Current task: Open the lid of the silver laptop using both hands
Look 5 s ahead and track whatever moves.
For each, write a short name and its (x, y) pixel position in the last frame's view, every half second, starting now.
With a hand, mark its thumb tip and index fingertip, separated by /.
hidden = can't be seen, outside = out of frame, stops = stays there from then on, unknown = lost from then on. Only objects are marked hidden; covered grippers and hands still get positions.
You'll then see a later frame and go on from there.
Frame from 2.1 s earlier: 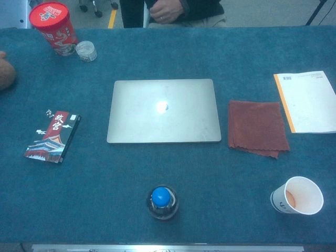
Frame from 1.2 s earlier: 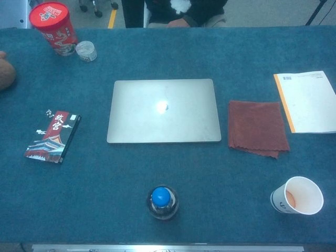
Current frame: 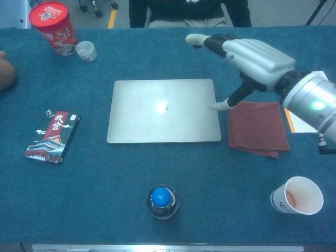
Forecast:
silver laptop: (164, 111) (164, 111) (164, 111) (164, 111) (164, 111) (163, 109) (161, 105) (159, 101) (159, 98) (159, 96) (159, 95)
right robot hand: (211, 107)/(187, 38) (175, 126)/(147, 69) (162, 139)/(135, 89) (160, 143)/(135, 97) (161, 146)/(135, 101) (159, 142)/(135, 101) (154, 132)/(132, 97) (151, 118)/(128, 85) (151, 106)/(128, 71) (150, 100)/(127, 64) (150, 97)/(127, 61)
left robot hand: outside outside outside outside outside outside outside outside outside (16, 122)/(18, 79) (34, 146)/(63, 106)
human hand on the right: outside outside outside (226, 17)/(231, 26) (198, 3)/(191, 18) (192, 5)/(185, 19) (185, 13)/(183, 24) (185, 16)/(184, 26) (185, 13)/(184, 24) (185, 8)/(182, 20) outside
human hand on the left: outside outside outside (153, 19)/(152, 25) (178, 3)/(190, 13) (177, 3)/(186, 13) outside outside outside outside outside

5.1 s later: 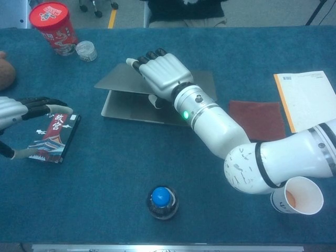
silver laptop: (159, 94) (159, 94) (159, 94) (159, 94) (159, 94) (159, 94) (159, 95) (159, 89) (160, 78) (162, 69) (163, 64)
right robot hand: (150, 96)/(127, 60) (149, 95)/(127, 60) (150, 93)/(127, 59) (149, 91)/(127, 57) (148, 91)/(126, 57) (148, 89)/(126, 55) (151, 82)/(129, 46) (160, 61)/(141, 24) (177, 41)/(160, 5) (194, 26)/(180, 0) (208, 16)/(196, 0)
left robot hand: (37, 151)/(72, 111) (63, 151)/(97, 116) (85, 152)/(119, 121) (92, 148)/(125, 117) (100, 148)/(132, 118) (103, 146)/(134, 118) (103, 145)/(133, 117) (102, 145)/(132, 117) stops
human hand on the right: outside outside (176, 15)/(174, 23) (180, 6)/(177, 12) (188, 9)/(184, 12) (195, 15)/(192, 17) (197, 16)/(195, 19) (196, 13)/(196, 19) outside (193, 7)/(195, 13) outside
human hand on the left: outside outside outside outside (184, 3)/(178, 18) (184, 6)/(178, 18) (184, 9)/(178, 19) (183, 9)/(178, 19) (181, 10)/(178, 20) (183, 8)/(178, 16) outside

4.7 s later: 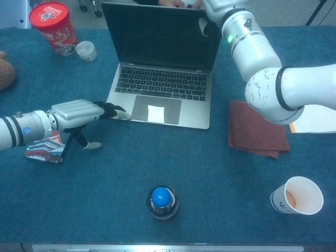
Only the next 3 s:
right robot hand: (201, 20)/(188, 0) (213, 14)/(201, 0) (214, 11)/(205, 0) (243, 8)/(240, 0) (307, 17)/(314, 0) outside outside
left robot hand: (101, 145)/(130, 117) (100, 144)/(129, 117) (94, 137)/(122, 107) (72, 118)/(96, 83) (23, 102)/(39, 59) outside outside
human hand on the right: (193, 7)/(195, 13) outside outside outside outside outside (243, 15)/(276, 17)
human hand on the left: (185, 6)/(178, 13) outside outside outside outside outside (250, 25)/(243, 28)

